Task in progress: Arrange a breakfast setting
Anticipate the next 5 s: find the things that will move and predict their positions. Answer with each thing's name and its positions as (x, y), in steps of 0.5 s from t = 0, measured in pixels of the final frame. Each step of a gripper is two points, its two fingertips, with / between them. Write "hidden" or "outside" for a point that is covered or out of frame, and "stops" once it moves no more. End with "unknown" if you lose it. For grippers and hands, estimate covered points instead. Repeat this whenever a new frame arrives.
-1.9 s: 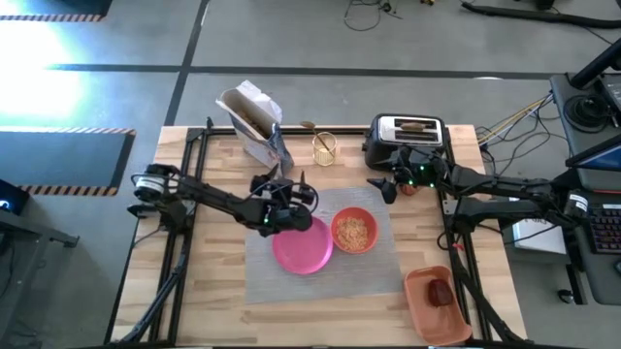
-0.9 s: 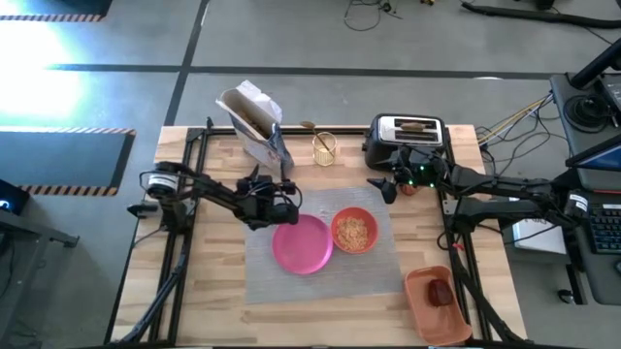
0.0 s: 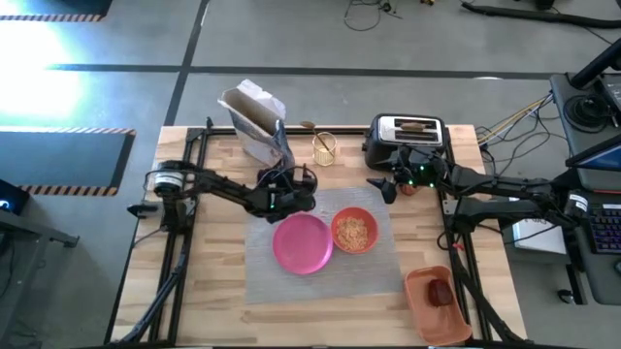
open blue cereal box: (259, 130) (255, 128) (243, 130) (239, 132) stops
robot's left gripper: (282, 160)/(304, 163) (268, 159)/(290, 158) (252, 171)/(273, 168) (232, 183)/(253, 178) (250, 182)/(272, 181) (256, 179)/(278, 181) (253, 177)/(278, 177) (249, 175)/(274, 177) (243, 174)/(268, 173) (244, 168)/(269, 167) (243, 165)/(268, 164)

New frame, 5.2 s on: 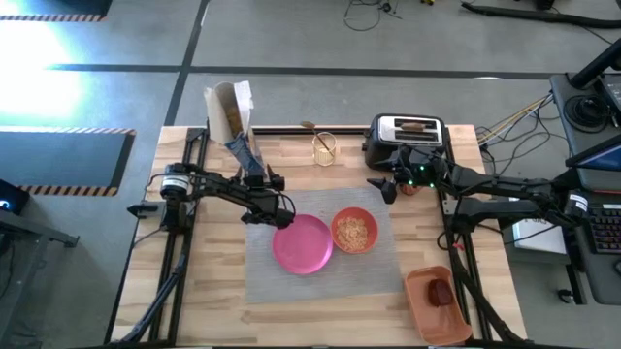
open blue cereal box: (238, 133) (238, 133) (238, 133) (234, 134) (227, 136) (213, 142) (205, 145) (201, 140) stops
robot's left gripper: (243, 167)/(267, 165) (242, 166)/(264, 163) (243, 166)/(261, 163) (248, 165)/(262, 164) (233, 170)/(246, 167) (222, 177)/(235, 174) (215, 182)/(230, 178) (203, 180)/(218, 176) (204, 176)/(219, 171) (205, 188)/(221, 183) (206, 180)/(223, 175)

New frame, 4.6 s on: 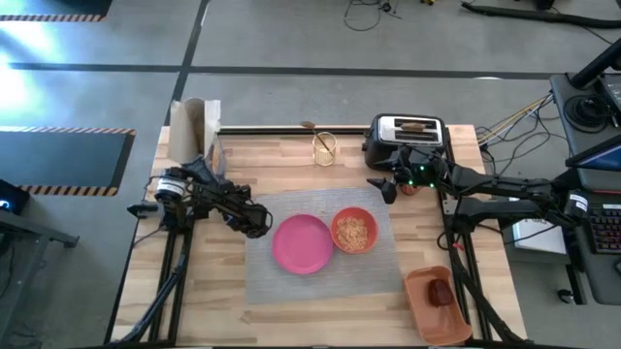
robot's left gripper: (205, 189)/(221, 184) (206, 178)/(224, 174) (205, 183)/(225, 177) (212, 192)/(235, 187) (235, 190)/(257, 191) (262, 189)/(283, 199) (276, 202)/(295, 214) (283, 200)/(301, 215) (300, 190)/(313, 209) (303, 186)/(314, 207) (315, 194)/(324, 217)

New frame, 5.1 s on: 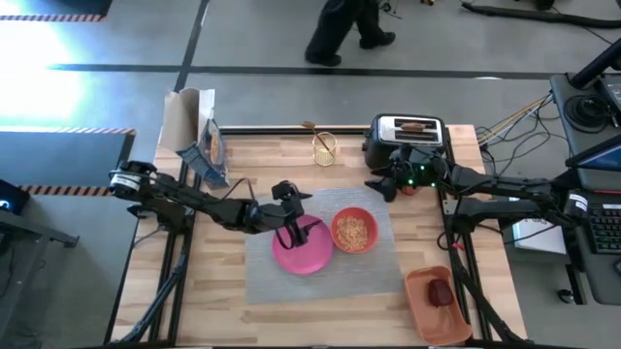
orange translucent cup: (409, 182) (409, 182) (409, 182) (409, 182) (409, 182) (409, 182) (390, 179) (366, 176) (341, 180) (331, 192) (329, 200)
robot's left gripper: (313, 196)/(321, 218) (305, 188)/(315, 210) (307, 190)/(317, 211) (307, 190)/(317, 211) (306, 190)/(316, 211) (307, 192)/(317, 214) (307, 198)/(317, 219) (290, 199)/(305, 218) (283, 203)/(299, 221) stops
robot's right gripper: (364, 181)/(370, 172) (392, 189)/(402, 179) (401, 195)/(414, 185) (405, 193)/(416, 182) (406, 190)/(411, 184) (407, 187)/(408, 186) (402, 183)/(402, 183) (372, 175)/(372, 175) (346, 190)/(346, 190) (331, 201)/(331, 201) (331, 203)/(331, 203)

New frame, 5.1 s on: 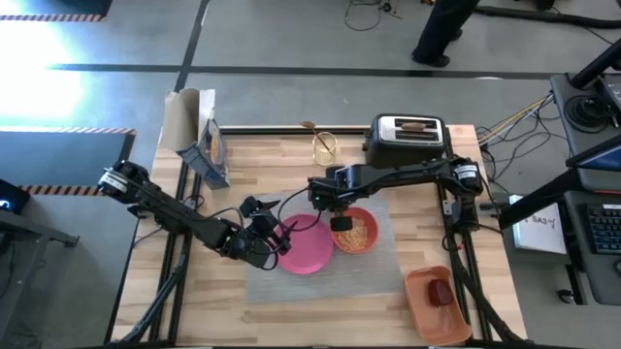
robot's left gripper: (281, 202)/(297, 220) (281, 202)/(297, 220) (281, 202)/(297, 220) (280, 200)/(296, 219) (280, 199)/(295, 218) (285, 201)/(296, 224) (287, 201)/(298, 225) (287, 188)/(299, 210) (290, 185)/(302, 207) (284, 178)/(298, 199) (282, 176)/(297, 197)
robot's right gripper: (331, 203)/(331, 203) (330, 212)/(330, 212) (331, 210)/(330, 203) (362, 201)/(364, 194) (400, 243)/(407, 235) (428, 290)/(442, 284) (429, 284)/(442, 276) (406, 211)/(417, 201) (416, 157)/(424, 145) (415, 143)/(423, 132) (409, 129)/(418, 118)

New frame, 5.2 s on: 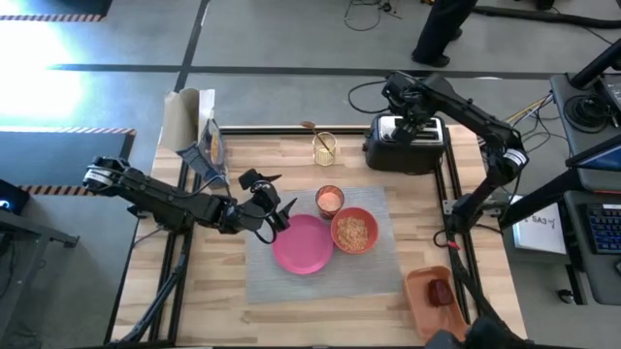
slice of toast: hidden hidden hidden hidden (393, 114) (378, 129) (347, 168) (317, 214) (305, 232) (306, 240) (310, 244)
robot's left gripper: (282, 176)/(296, 197) (282, 176)/(296, 197) (281, 177)/(295, 197) (281, 177)/(295, 197) (281, 177)/(295, 197) (281, 177)/(295, 198) (285, 182)/(296, 205) (280, 185)/(291, 207) (279, 192)/(289, 215) stops
robot's right gripper: (410, 128)/(417, 117) (410, 127)/(417, 118) (411, 126)/(412, 124) (413, 125)/(414, 124) (408, 114)/(409, 113) (390, 127)/(391, 126) (360, 160)/(360, 159) (327, 210)/(326, 209) (315, 229)/(314, 228) (317, 237)/(317, 236) (317, 242)/(317, 241)

